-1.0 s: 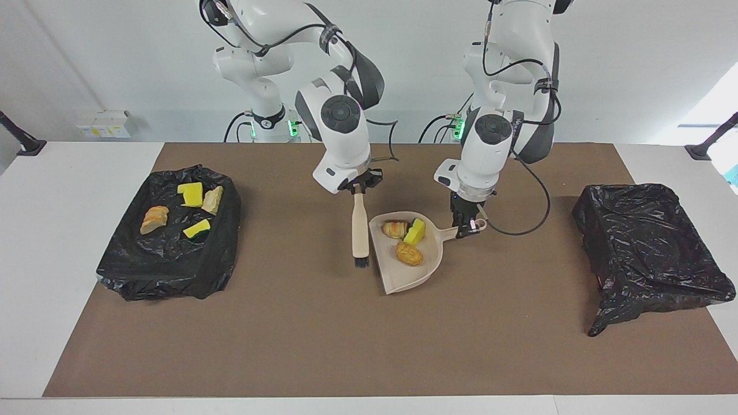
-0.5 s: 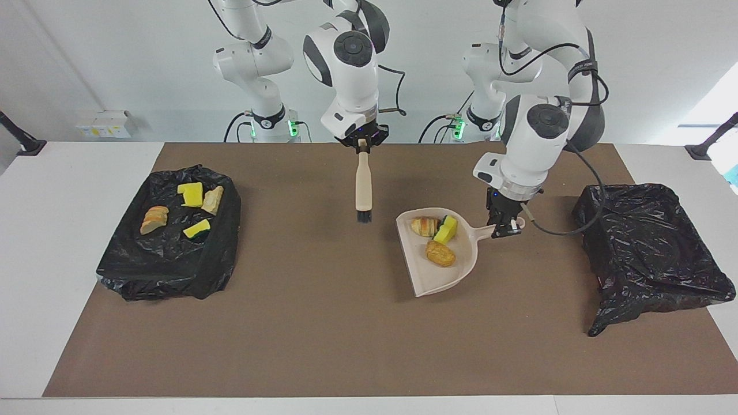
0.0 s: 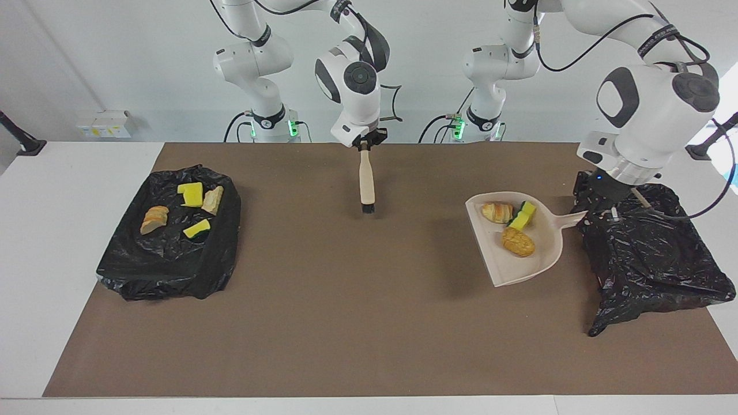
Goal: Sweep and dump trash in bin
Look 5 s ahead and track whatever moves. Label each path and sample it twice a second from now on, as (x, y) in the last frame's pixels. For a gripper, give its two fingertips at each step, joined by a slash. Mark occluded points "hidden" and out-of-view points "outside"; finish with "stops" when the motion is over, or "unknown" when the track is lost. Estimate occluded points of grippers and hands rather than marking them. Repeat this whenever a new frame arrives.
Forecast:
beige dustpan: (518, 236) (585, 223) (653, 224) (690, 229) (708, 220) (712, 211) (701, 206) (645, 216) (565, 232) (510, 236) (441, 241)
small striped croissant: (497, 212) (564, 199) (623, 202) (649, 212) (622, 222) (617, 224) (617, 224) (617, 224) hidden (617, 224) (617, 224)
yellow-green sponge piece: (522, 216) (590, 203) (656, 202) (679, 209) (682, 208) (668, 218) (657, 222) stops
golden oval bread roll: (518, 242) (587, 228) (656, 228) (674, 239) (651, 256) stops
robot's left gripper: (573, 215)/(578, 226) (647, 204)/(654, 214) (719, 193)/(729, 203) outside outside outside outside (684, 164)/(696, 172) (597, 178)/(609, 184) (531, 183)/(543, 187) (442, 188)/(453, 190)
robot's right gripper: (359, 149)/(367, 149) (373, 156)/(381, 156) (374, 158)/(381, 158) (368, 160)/(387, 159) (359, 167)/(389, 165) (328, 167)/(362, 167) (307, 166)/(342, 168) (257, 167)/(295, 169) (180, 154)/(221, 157) (174, 153)/(214, 156) (170, 144)/(211, 147)

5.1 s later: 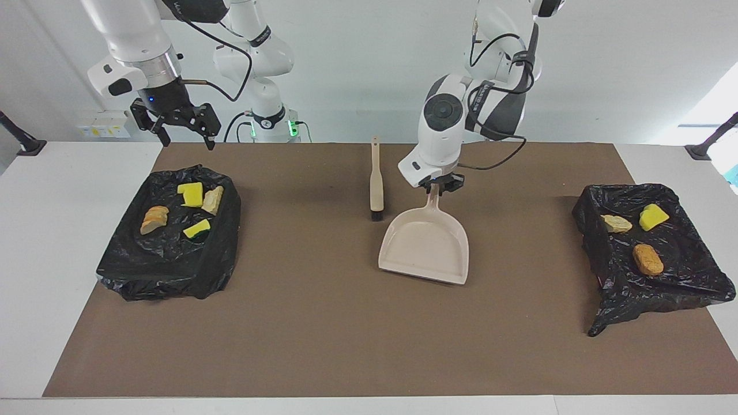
beige dustpan: (426, 242) (392, 260) (385, 274) stops
robot's left gripper: (431, 192)/(441, 193) (391, 210)/(402, 211) (379, 227)/(389, 228) (376, 227)/(408, 227) (429, 228)/(465, 229) (512, 206)/(551, 211) (568, 179)/(606, 184) (571, 170)/(612, 175) (568, 160)/(610, 162) (567, 154)/(608, 157) (566, 154)/(607, 156)
robot's right gripper: (169, 144)/(210, 147) (168, 132)/(209, 135) (171, 129)/(211, 131) (171, 129)/(211, 131) (171, 129)/(211, 132) (171, 129)/(211, 132) (170, 129)/(211, 132) stops

